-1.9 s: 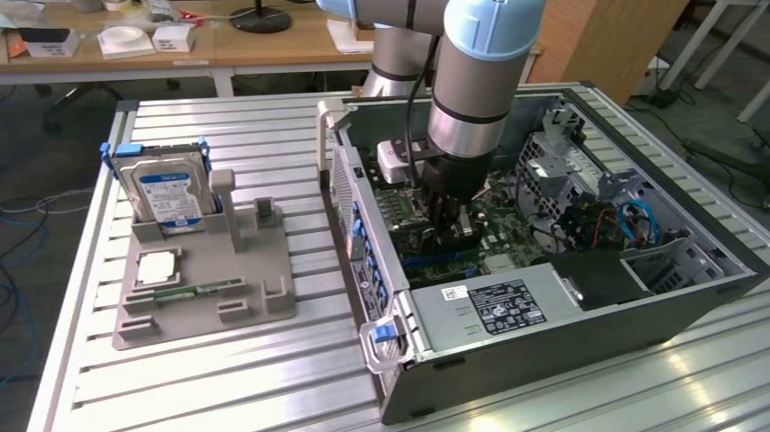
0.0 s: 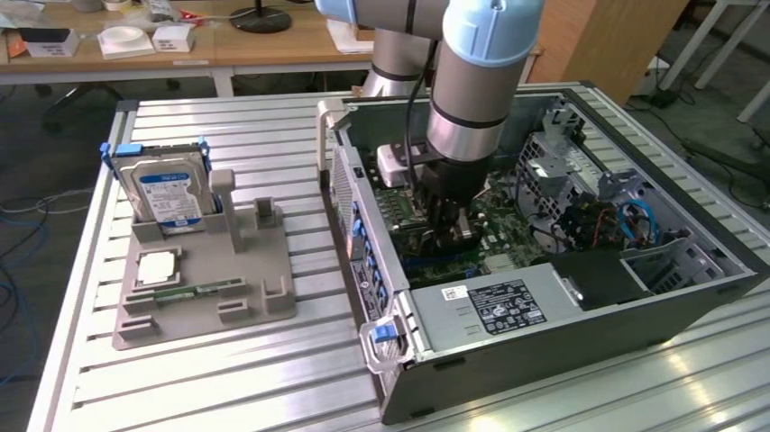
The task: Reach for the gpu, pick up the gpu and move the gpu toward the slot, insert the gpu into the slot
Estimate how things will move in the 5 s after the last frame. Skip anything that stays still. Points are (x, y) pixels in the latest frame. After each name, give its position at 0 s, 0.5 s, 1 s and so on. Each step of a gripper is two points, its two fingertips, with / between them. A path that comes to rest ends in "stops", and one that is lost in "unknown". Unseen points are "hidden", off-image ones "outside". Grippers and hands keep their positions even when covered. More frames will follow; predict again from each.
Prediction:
gripper: (432, 241)/(436, 251) (432, 242)/(436, 252) (432, 243)/(436, 253) (432, 244)/(436, 253) (432, 244)/(436, 253) (431, 246)/(435, 255) (431, 246)/(435, 255) (430, 243)/(435, 256) (432, 232)/(439, 248) (433, 224)/(441, 240) (436, 229)/(438, 234)

